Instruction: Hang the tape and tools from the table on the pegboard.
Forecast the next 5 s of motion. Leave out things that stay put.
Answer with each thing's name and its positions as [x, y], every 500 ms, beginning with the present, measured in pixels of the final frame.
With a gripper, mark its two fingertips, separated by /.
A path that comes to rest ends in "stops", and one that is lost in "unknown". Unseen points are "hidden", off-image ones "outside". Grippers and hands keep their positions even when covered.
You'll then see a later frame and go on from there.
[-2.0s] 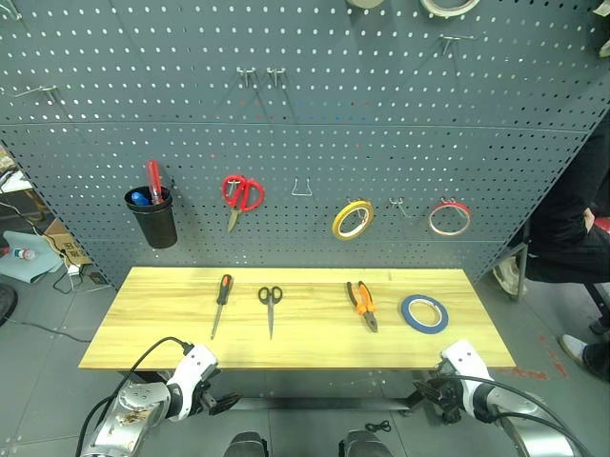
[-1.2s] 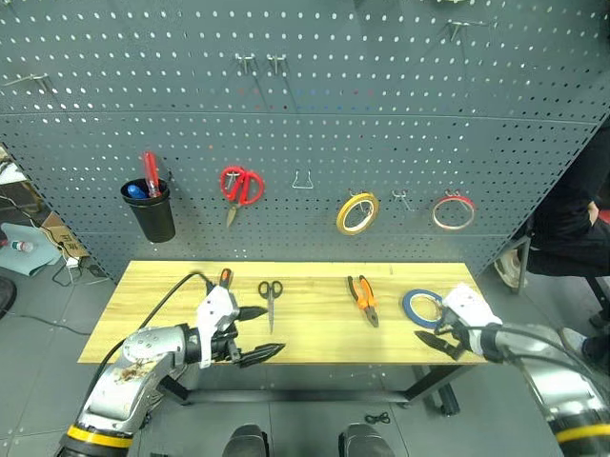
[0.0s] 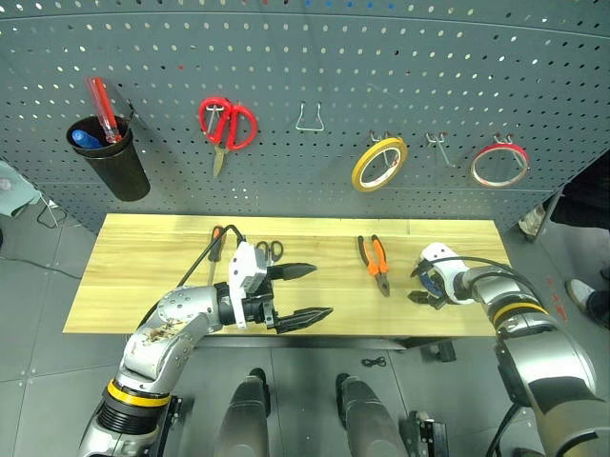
blue tape roll: [440, 278] [440, 273] [459, 245] [467, 159] [442, 155] [431, 150] [445, 153] [443, 153] [448, 152] [454, 151] [461, 152]
orange-handled pliers: [376, 264] [376, 261] [379, 260] [379, 259] [381, 260] [373, 256] [380, 259] [377, 246] [350, 179] [324, 112] [325, 54]
black and orange screwdriver: [213, 256] [213, 252] [214, 251] [213, 250] [215, 250] [208, 248] [216, 248] [218, 247] stops
left gripper: [317, 268]/[334, 309] [320, 257]/[337, 299] [330, 228]/[351, 262] [320, 178]/[338, 197] [316, 174]/[336, 191] [287, 255]/[304, 283] [263, 262]/[282, 288] [256, 259]/[276, 283] [244, 224]/[262, 242] [232, 189]/[247, 201] [223, 158]/[239, 166]
right gripper: [412, 275]/[408, 296] [417, 268]/[417, 285] [446, 257]/[453, 266] [440, 181]/[432, 193] [448, 174]/[416, 200] [394, 265]/[378, 268] [377, 233]/[369, 258] [368, 227]/[363, 249] [353, 171]/[337, 195] [338, 116]/[312, 141] [339, 57]/[306, 78]

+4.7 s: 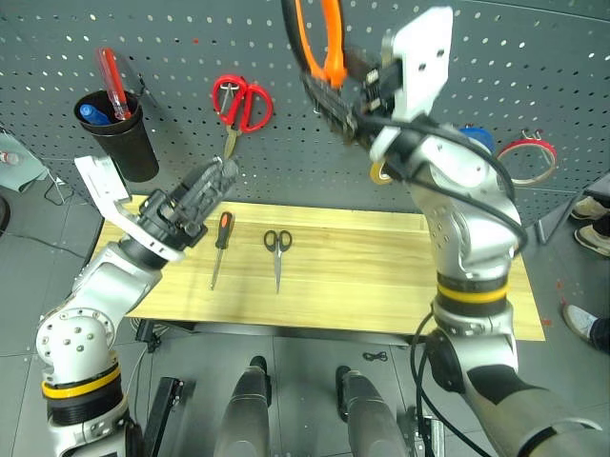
blue tape roll: [460, 152] [461, 152] [462, 152] [461, 152] [455, 150] [450, 149] [450, 145] [447, 138] [445, 135] [444, 137] hidden
orange-handled pliers: [323, 49] [326, 57] [329, 64] [333, 74] [334, 87] [327, 85] [325, 79] [316, 71] [315, 67] [324, 67] [328, 67]
black-handled scissors: [277, 254] [278, 254] [278, 254] [278, 254] [277, 254] [274, 254] [272, 252] [269, 253] [263, 223] [241, 144] [219, 110]
black and orange screwdriver: [221, 246] [221, 245] [222, 245] [222, 245] [220, 245] [217, 246] [215, 244] [208, 244] [206, 243] [211, 241] [213, 241]
left gripper: [222, 158]/[237, 167] [223, 158]/[240, 166] [225, 159]/[242, 165] [223, 160]/[241, 166] [220, 196]/[247, 202] [240, 273]/[286, 277] [257, 273]/[280, 272] [260, 273]/[272, 273] [252, 246]/[259, 248] [226, 180]/[237, 184] [208, 150]/[220, 154]
right gripper: [337, 51]/[303, 75] [341, 61]/[308, 80] [344, 71]/[313, 85] [353, 82]/[320, 98] [371, 134]/[335, 165] [372, 237]/[356, 274] [372, 228]/[358, 267] [373, 226]/[357, 263] [372, 174]/[350, 217] [369, 85]/[338, 135] [364, 65]/[330, 113]

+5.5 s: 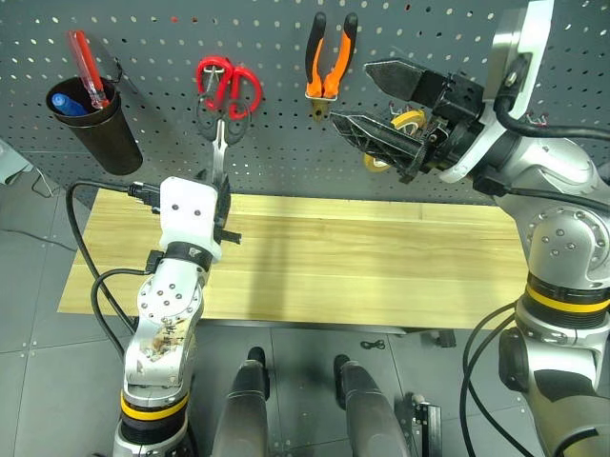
blue tape roll: hidden [456, 137] [459, 134] [463, 127] [468, 125] [471, 126] hidden hidden hidden [496, 162] hidden
orange-handled pliers: [328, 67] [327, 67] [330, 61] [330, 50] [333, 47] [341, 49] [359, 62] [371, 72] [373, 76] [373, 77] [375, 83]
black-handled scissors: [221, 139] [222, 107] [221, 104] [218, 96] [222, 90] [228, 89] [253, 97] [269, 103] [272, 105] [274, 106] [271, 111]
black and orange screwdriver: [213, 241] [213, 239] [213, 236] [209, 233] [207, 237] [208, 226] hidden hidden [147, 43] [151, 69] [165, 78]
left gripper: [212, 170]/[226, 174] [175, 218]/[228, 226] [174, 240]/[222, 242] [199, 231]/[226, 231] [203, 233]/[216, 234] [206, 220]/[216, 222] outside outside outside [136, 11]/[158, 13] [160, 77]/[216, 84]
right gripper: [363, 67]/[330, 114] [326, 141]/[300, 189] [283, 190]/[264, 238] [296, 174]/[277, 220] [308, 169]/[290, 215] [316, 134]/[292, 175] [318, 50]/[273, 66] [319, 0]/[262, 0] [317, 0]/[261, 1] [310, 0]/[260, 2] [360, 134]/[331, 174]

